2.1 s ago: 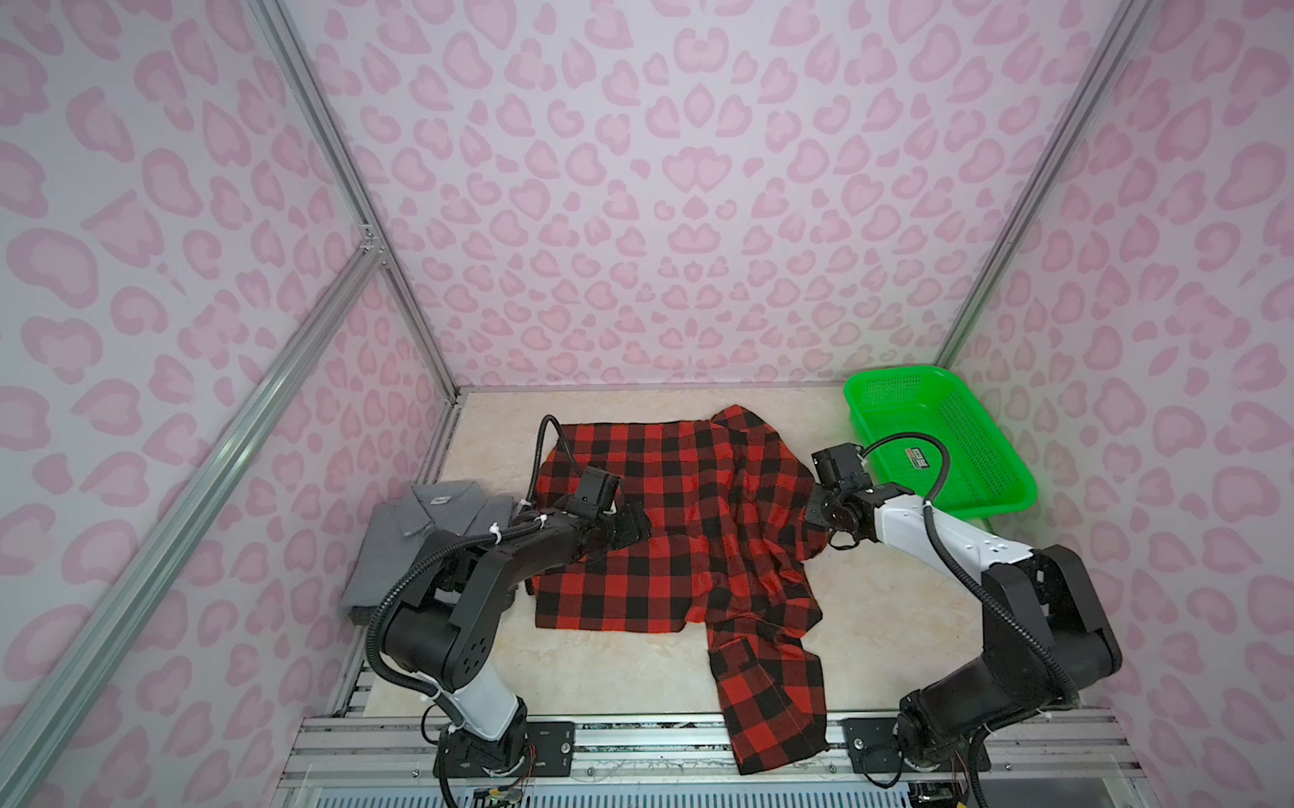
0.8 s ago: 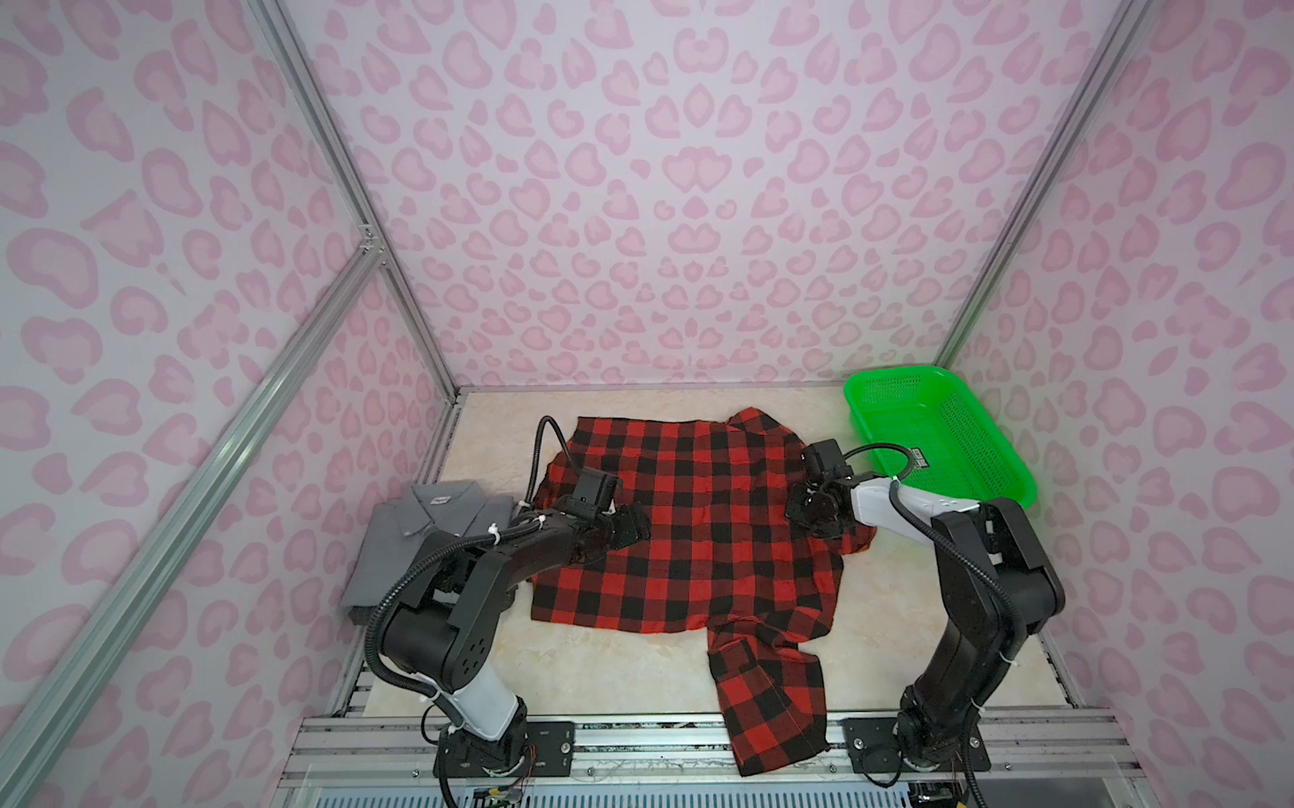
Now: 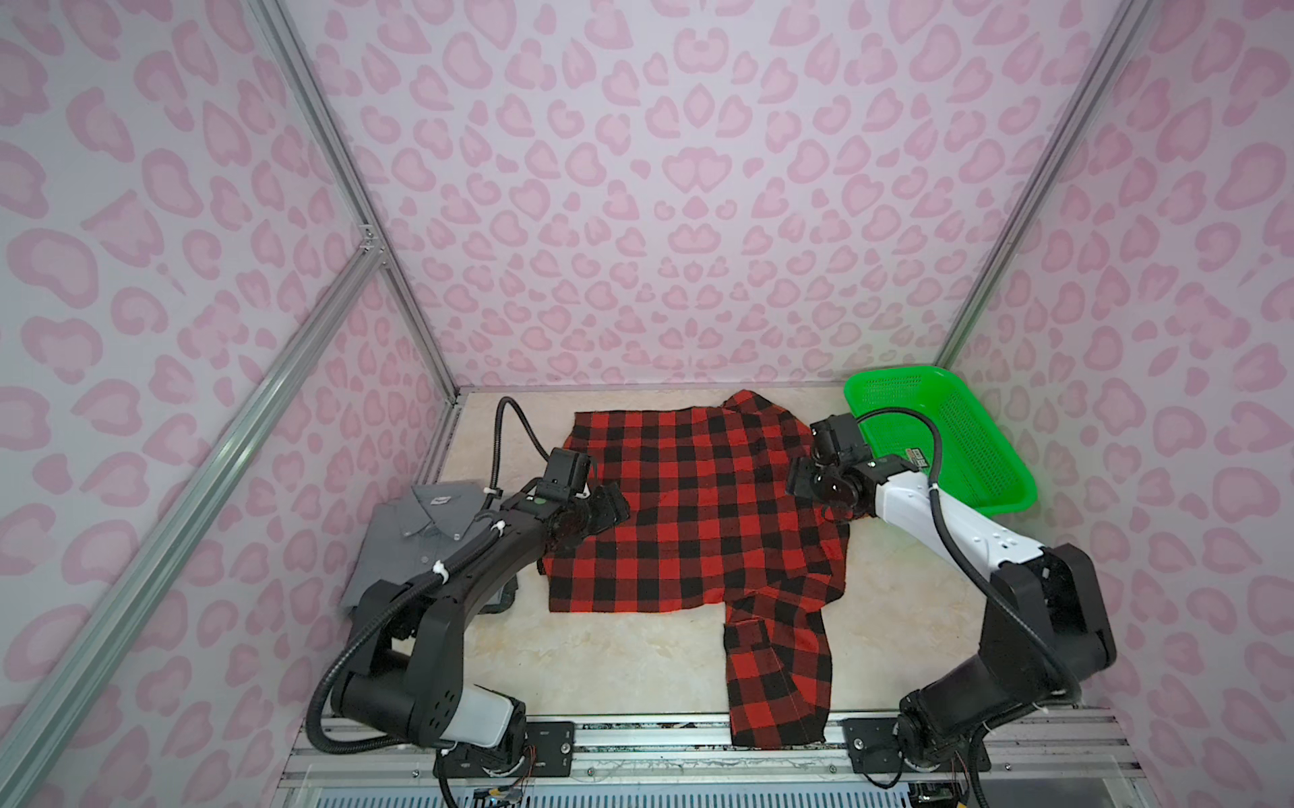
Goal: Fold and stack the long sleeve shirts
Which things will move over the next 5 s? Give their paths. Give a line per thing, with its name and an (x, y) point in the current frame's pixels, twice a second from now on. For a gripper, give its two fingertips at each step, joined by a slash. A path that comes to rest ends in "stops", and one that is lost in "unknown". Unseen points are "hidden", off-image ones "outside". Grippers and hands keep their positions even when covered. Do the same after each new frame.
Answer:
red and black plaid shirt: (710, 539) (710, 539) (710, 539) (710, 539) (710, 539) (709, 522) (708, 504) (713, 487) (714, 470) stops
robot's left gripper: (591, 526)/(628, 507) (557, 591)/(596, 568) (549, 616)/(587, 594) (553, 601)/(578, 586) (569, 598)/(570, 598) (563, 594)/(565, 593) (559, 575)/(560, 574) (555, 555)/(557, 554) (545, 551)/(546, 550) (541, 546)/(546, 543) (540, 531)/(551, 525)
robot's right gripper: (788, 481)/(823, 489) (747, 619)/(777, 608) (735, 649)/(763, 636) (743, 643)/(754, 638) (750, 629)/(751, 629) (799, 555)/(799, 554) (838, 433)/(839, 433) (827, 360)/(827, 360) (813, 323)/(814, 323) (802, 318)/(803, 318) (795, 300)/(795, 300)

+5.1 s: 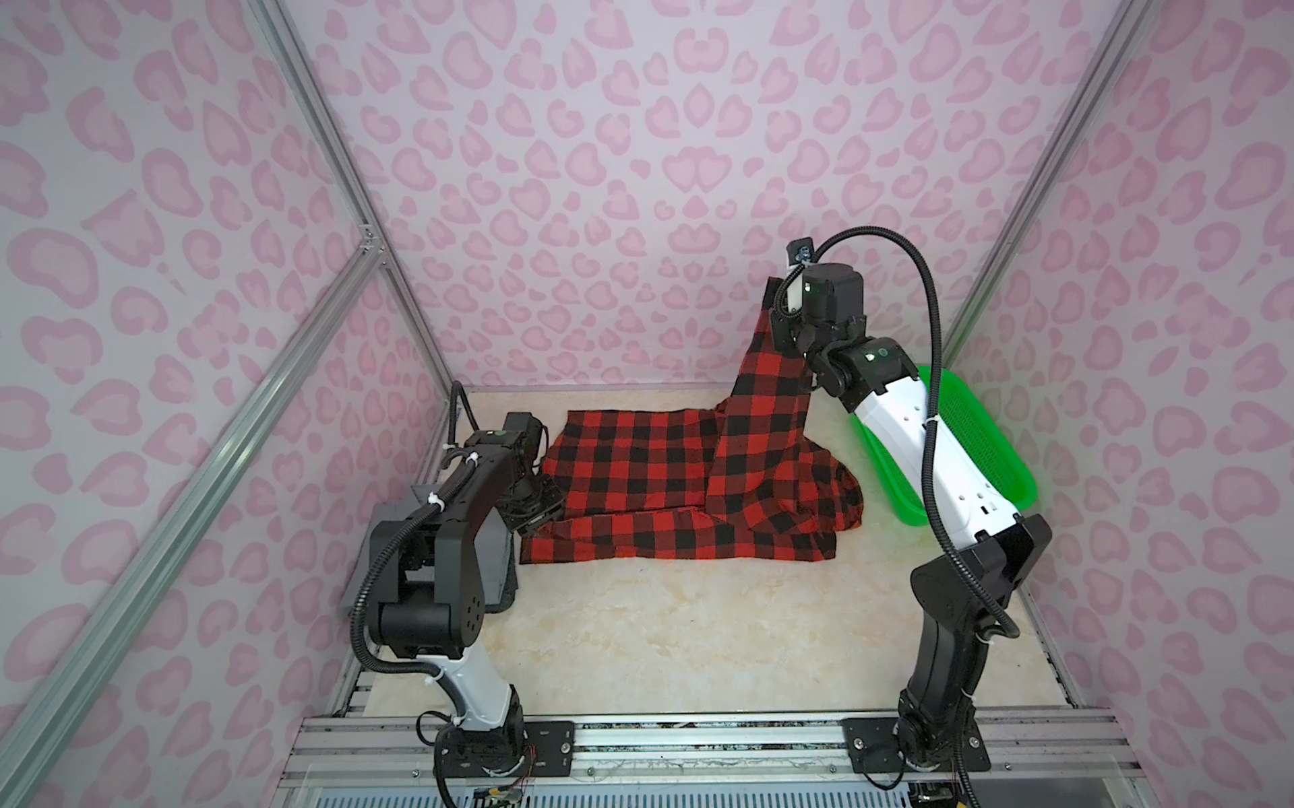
robot's left gripper: (536, 531)/(555, 519) (516, 526)/(561, 499) (503, 534)/(550, 506) (496, 540)/(544, 513) (489, 532)/(538, 505) (482, 531)/(532, 503) (480, 531)/(530, 503) (479, 532)/(529, 503) (488, 536)/(536, 508) (538, 554)/(585, 531) (560, 546)/(591, 530)
robot's right gripper: (794, 301)/(794, 301) (795, 300)/(795, 300) (795, 328)/(795, 328) (755, 422)/(755, 422) (681, 473)/(681, 473) (639, 468)/(639, 469) (616, 475)/(617, 475) (579, 480)/(601, 482) (653, 493)/(670, 493) (742, 501)/(764, 503) (757, 511)/(780, 512)

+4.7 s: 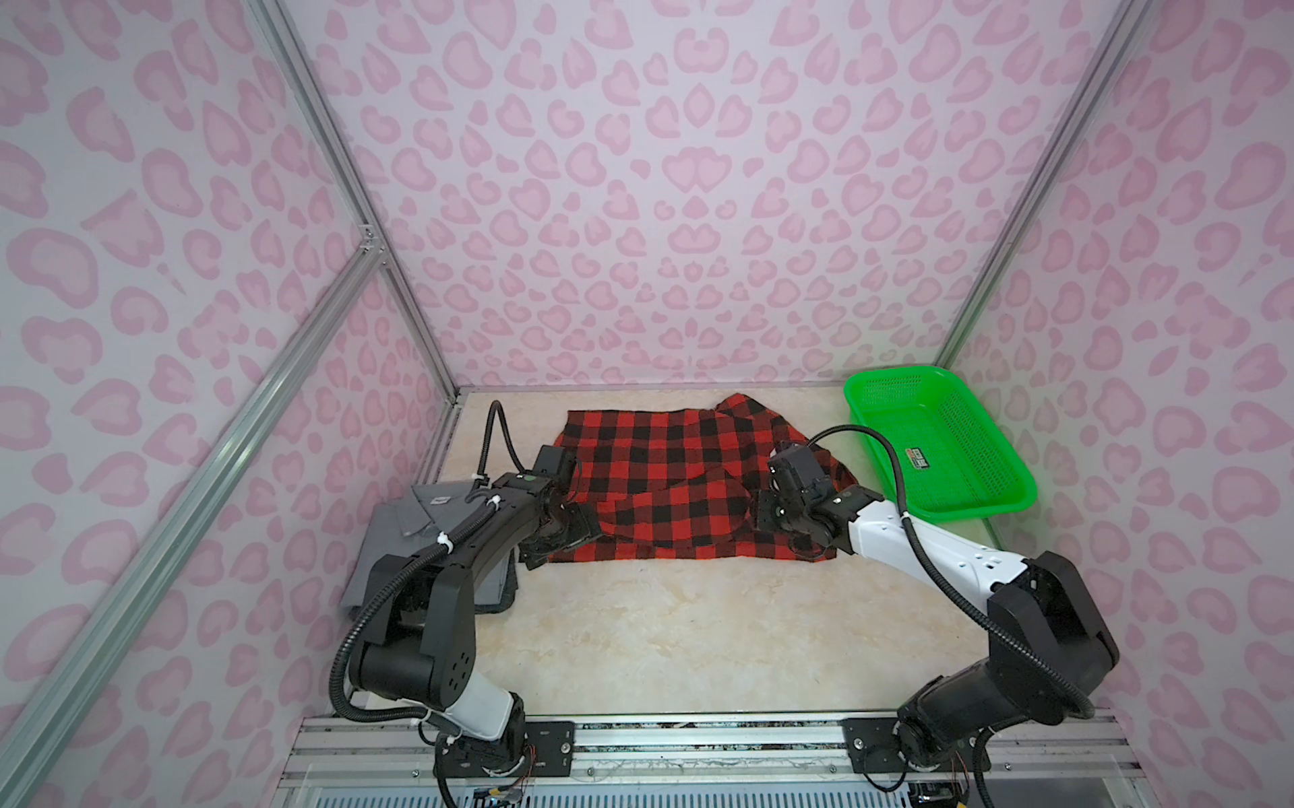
robot's left gripper: (548, 557)/(591, 535) (563, 538)/(593, 522) (577, 525)/(587, 519) (564, 505)/(565, 504) (551, 513)/(552, 512) (533, 520)/(562, 503) (591, 471)/(628, 455) (674, 477)/(708, 465) (718, 496)/(744, 487) (728, 493)/(729, 493) (724, 494)/(734, 490)
robot's right gripper: (751, 508)/(774, 510) (759, 512)/(782, 513) (761, 516)/(783, 516) (767, 520)/(788, 522) (763, 526)/(782, 530) (777, 527)/(795, 532) (778, 517)/(796, 522) (786, 534)/(804, 539) (790, 537)/(806, 542) (798, 544)/(815, 550) (793, 526)/(810, 531)

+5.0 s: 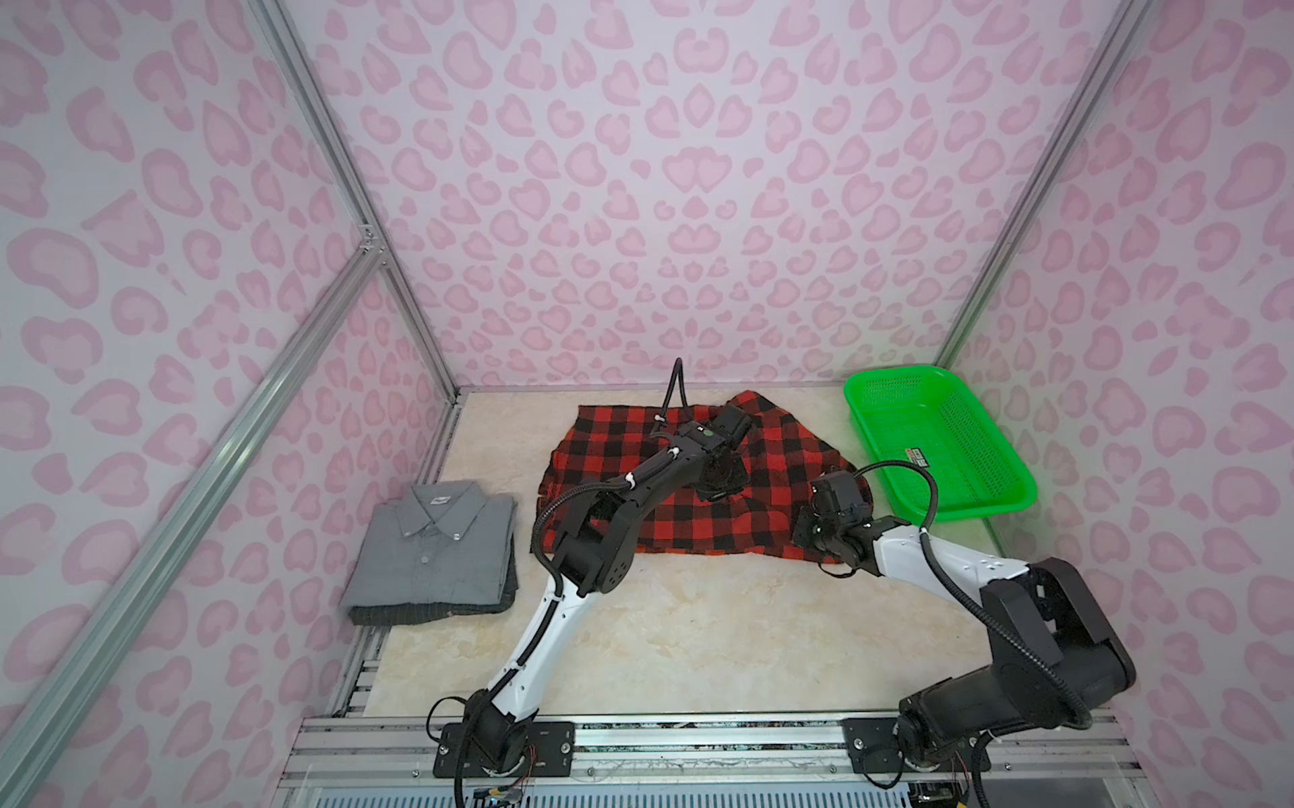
red and black plaid shirt: (700, 481) (698, 485) (701, 493) (705, 501) (702, 518) (700, 529) (700, 531) (700, 531) (700, 531) (700, 552) (702, 584)
robot's left gripper: (724, 494)/(734, 490) (678, 504)/(710, 493) (629, 520)/(668, 506) (604, 550)/(641, 536) (593, 580)/(632, 565) (578, 560)/(624, 539) (572, 528)/(618, 511) (575, 534)/(619, 519) (577, 552)/(620, 536) stops
robot's right gripper: (793, 526)/(810, 531) (804, 544)/(820, 551) (823, 559)/(842, 566) (761, 521)/(779, 524) (753, 569)/(772, 570) (762, 534)/(783, 535) (781, 440)/(805, 442) (753, 436)/(774, 434) (757, 446)/(758, 446) (732, 519)/(732, 519) (730, 542)/(758, 537)

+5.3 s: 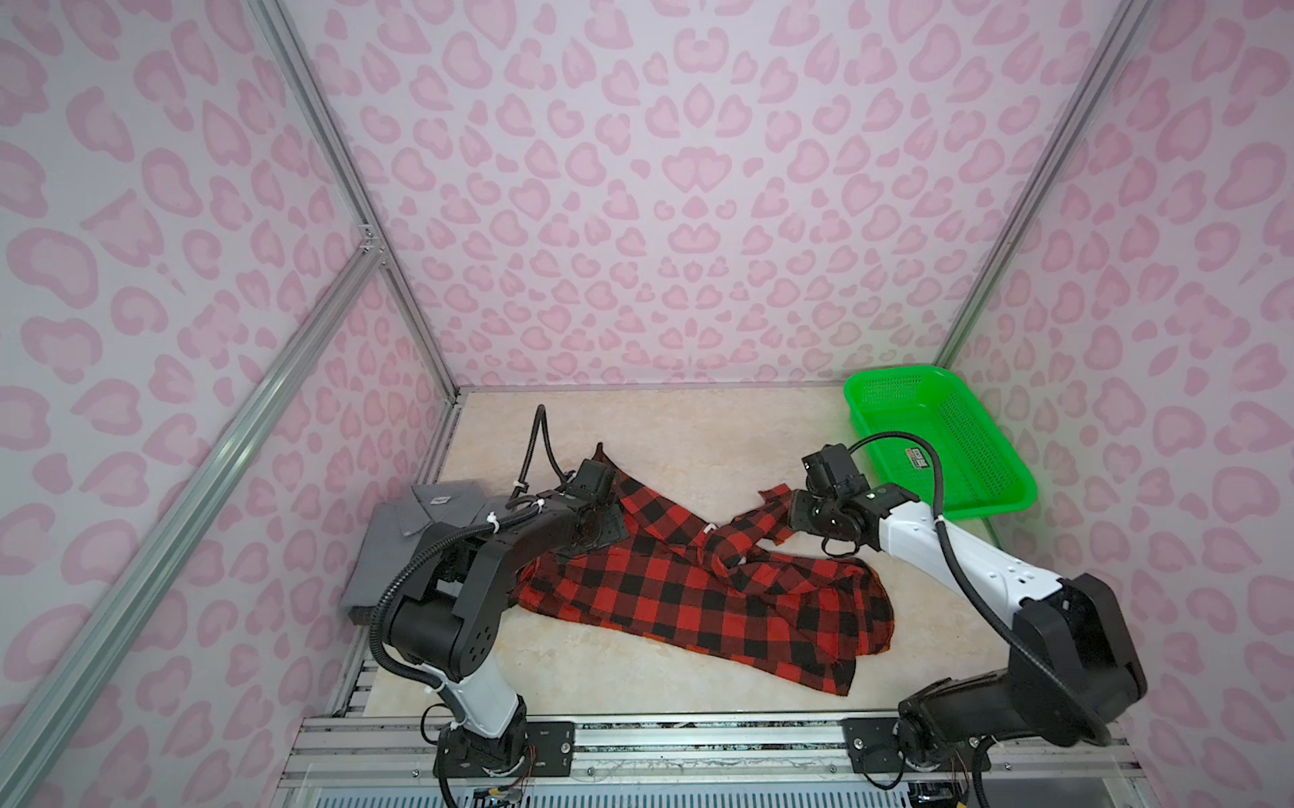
red and black plaid shirt: (702, 584) (702, 584) (704, 572) (708, 555) (705, 558) (697, 573) stops
robot's left gripper: (573, 553)/(615, 537) (573, 554)/(615, 537) (572, 552)/(613, 536) (570, 545)/(610, 528) (575, 564)/(615, 544) (562, 608)/(604, 582) (556, 609)/(599, 584) (554, 588)/(597, 563) (538, 517)/(579, 492) (540, 499)/(574, 482) (551, 501)/(574, 490)
robot's right gripper: (790, 513)/(819, 519) (767, 501)/(789, 512) (772, 433)/(772, 433) (767, 375)/(767, 375) (737, 374)/(737, 374) (671, 480)/(684, 472) (694, 483)/(715, 479) (707, 444)/(707, 444) (743, 395)/(744, 395) stops

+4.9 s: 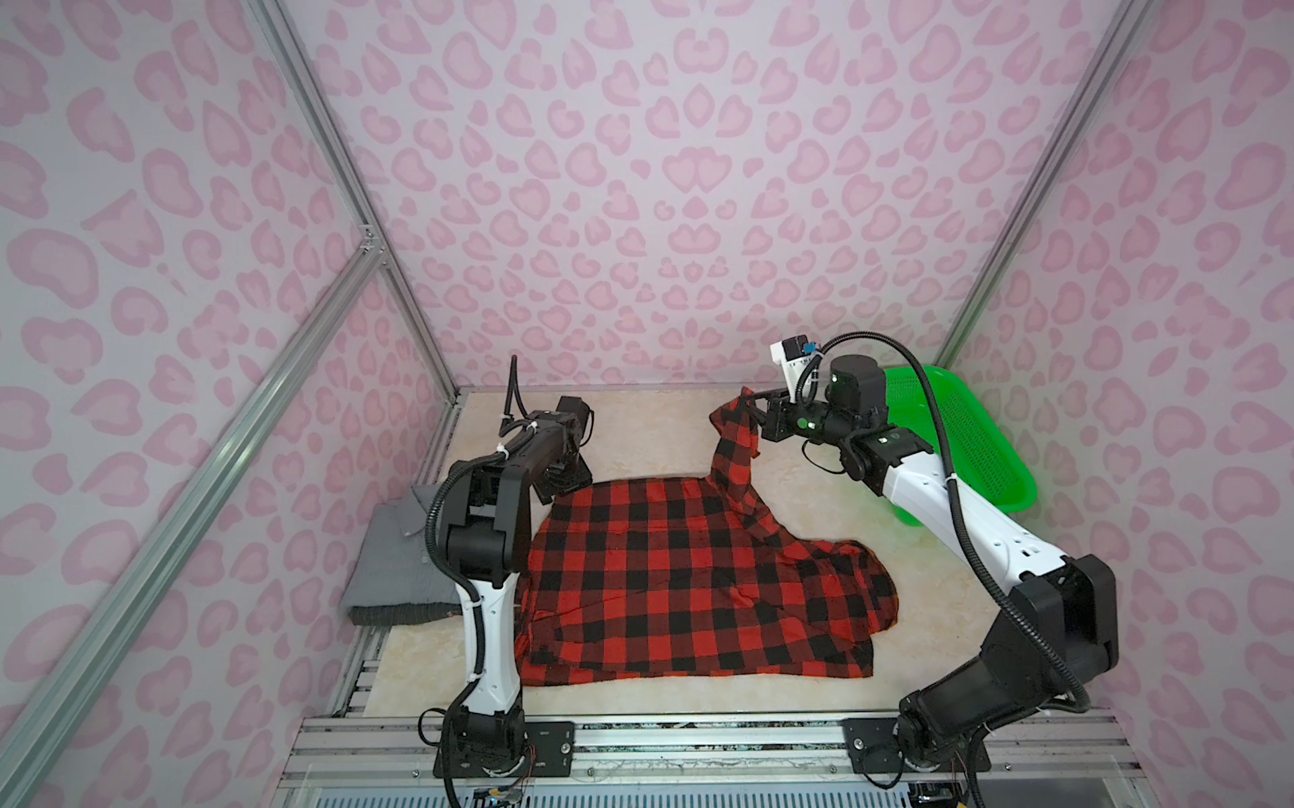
red and black plaid shirt: (693, 576) (692, 570) (691, 567) (688, 575) (688, 590) (683, 598) stops
robot's left gripper: (549, 500)/(574, 489) (562, 492)/(563, 491) (551, 473)/(551, 473) (546, 506)/(547, 506) (539, 546)/(540, 545) (531, 576)/(547, 565) (527, 579)/(559, 559) (532, 577)/(565, 558) (536, 579)/(574, 557) (536, 577)/(575, 557) (522, 591)/(567, 568)
robot's right gripper: (740, 399)/(741, 399) (741, 398)/(741, 397) (751, 388)/(752, 387) (765, 419)/(766, 419) (772, 477)/(772, 477) (774, 536)/(774, 535) (761, 602)/(786, 592) (762, 594)/(786, 591) (755, 623)/(776, 619) (749, 537)/(768, 539) (768, 555)/(768, 555)

